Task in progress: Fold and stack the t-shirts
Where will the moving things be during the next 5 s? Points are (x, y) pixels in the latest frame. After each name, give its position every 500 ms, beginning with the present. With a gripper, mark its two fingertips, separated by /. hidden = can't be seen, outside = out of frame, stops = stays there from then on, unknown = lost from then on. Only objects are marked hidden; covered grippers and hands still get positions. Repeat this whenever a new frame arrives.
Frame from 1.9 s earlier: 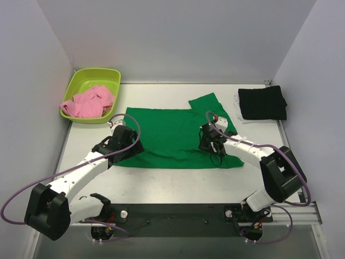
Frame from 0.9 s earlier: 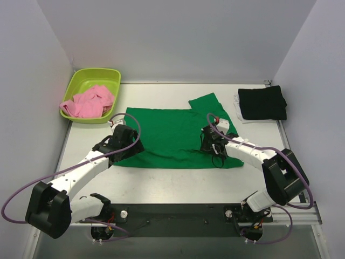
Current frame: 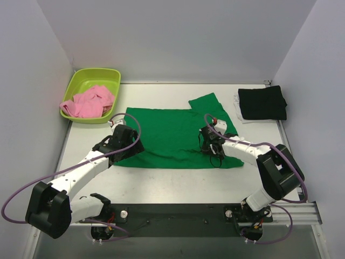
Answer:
green t-shirt: (180, 135) (180, 135) (180, 135) (180, 135) (180, 135) (179, 136) (178, 145) (177, 157) (176, 163) stops
left gripper: (142, 151)/(132, 156) (142, 151)/(132, 156) (142, 151)/(132, 156) (142, 151)/(132, 156) (146, 150)/(134, 156) (146, 151)/(134, 157) (143, 161)/(131, 168) (139, 173)/(127, 182) (139, 177)/(126, 187) (151, 144)/(138, 152) (135, 127)/(123, 135)
right gripper: (203, 151)/(205, 152) (199, 141)/(202, 143) (184, 135)/(195, 138) (194, 136)/(206, 140) (201, 149)/(213, 153) (201, 156)/(213, 160) (199, 168)/(209, 173) (197, 183)/(206, 189) (193, 197)/(201, 201) (184, 147)/(197, 153) (205, 119)/(217, 124)

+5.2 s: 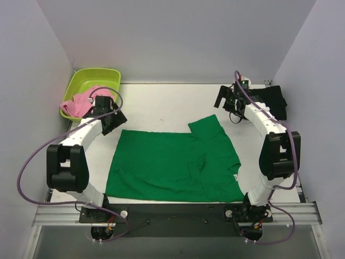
left gripper: (126, 120)/(114, 128) (127, 123)/(115, 130) (128, 126)/(117, 131) (127, 130)/(118, 133) (125, 132)/(120, 134) (125, 133)/(121, 134) (125, 133)/(122, 134) (125, 132)/(122, 133) (125, 132)/(122, 133) (124, 130)/(121, 131) (122, 129)/(119, 131)
right gripper: (216, 107)/(227, 111) (215, 109)/(227, 112) (214, 111)/(226, 114) (214, 112)/(226, 115) (213, 112)/(225, 115) (212, 113)/(224, 116) (210, 114)/(221, 116) (207, 115)/(216, 117) (208, 117)/(213, 118) (214, 115)/(217, 116) (222, 117)/(224, 119)

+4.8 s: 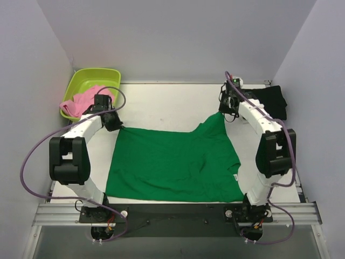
green t-shirt: (176, 162) (175, 167) (175, 171) (174, 173) (174, 175) stops
left gripper: (123, 127)/(120, 128) (120, 135)/(117, 136) (118, 143)/(115, 144) (117, 145)/(115, 147) (117, 148)/(114, 150) (117, 149)/(114, 152) (119, 149)/(114, 152) (124, 145)/(114, 151) (129, 142)/(117, 149) (133, 144)/(120, 152) (133, 144)/(120, 152)
right gripper: (219, 111)/(222, 113) (227, 129)/(229, 131) (233, 146)/(236, 149) (230, 157)/(233, 160) (226, 168)/(229, 171) (222, 177)/(225, 180) (217, 182)/(221, 185) (210, 174)/(219, 179) (203, 160)/(213, 163) (200, 158)/(208, 160) (202, 164)/(205, 165)

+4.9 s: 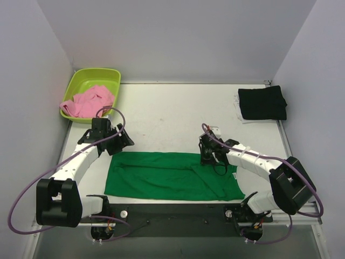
right gripper: (202, 163)/(205, 164) (198, 170)/(202, 171) (199, 172)/(203, 172) (200, 174)/(203, 175) (192, 179)/(197, 182) (188, 176)/(194, 182) (193, 173)/(199, 176) (195, 175)/(201, 177) (197, 176)/(201, 177) (189, 181)/(194, 183) (178, 187)/(184, 191)

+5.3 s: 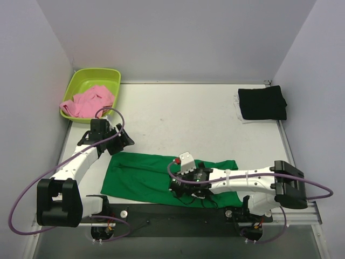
green t-shirt: (171, 181) (172, 179) (173, 173) (169, 163) (162, 148) (163, 146) (163, 146) (171, 145) (192, 147) (204, 152) (204, 152)
left gripper: (134, 144)/(120, 151) (134, 143)/(121, 151) (135, 143)/(121, 151) (135, 143)/(122, 151) (137, 144)/(124, 152) (141, 147)/(128, 154) (139, 159)/(127, 166) (152, 165)/(141, 172) (191, 179)/(179, 185) (216, 180)/(205, 185) (203, 162)/(193, 168)
right gripper: (172, 190)/(178, 195) (193, 173)/(203, 176) (193, 159)/(203, 161) (186, 135)/(197, 138) (174, 105)/(187, 109) (187, 88)/(201, 93) (190, 115)/(205, 120) (193, 125)/(208, 129) (202, 131)/(217, 136) (208, 134)/(221, 139) (206, 142)/(218, 146)

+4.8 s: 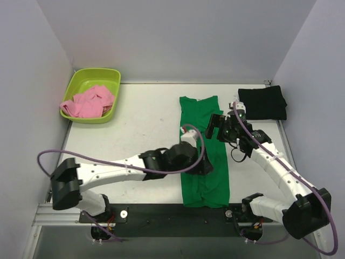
left gripper: (212, 168)/(202, 174) (188, 153)/(178, 158) (189, 154)/(178, 158) (187, 155)/(177, 159) (186, 155)/(176, 159) (186, 156)/(176, 159) (188, 156)/(178, 159) (195, 150)/(184, 154) (197, 149)/(186, 153) (200, 149)/(188, 154) (201, 152)/(189, 157)
right gripper: (208, 137)/(220, 140) (203, 151)/(216, 154) (201, 155)/(215, 159) (200, 157)/(213, 162) (193, 158)/(205, 161) (197, 155)/(209, 159) (201, 159)/(214, 162) (203, 163)/(216, 167) (204, 165)/(216, 168) stops

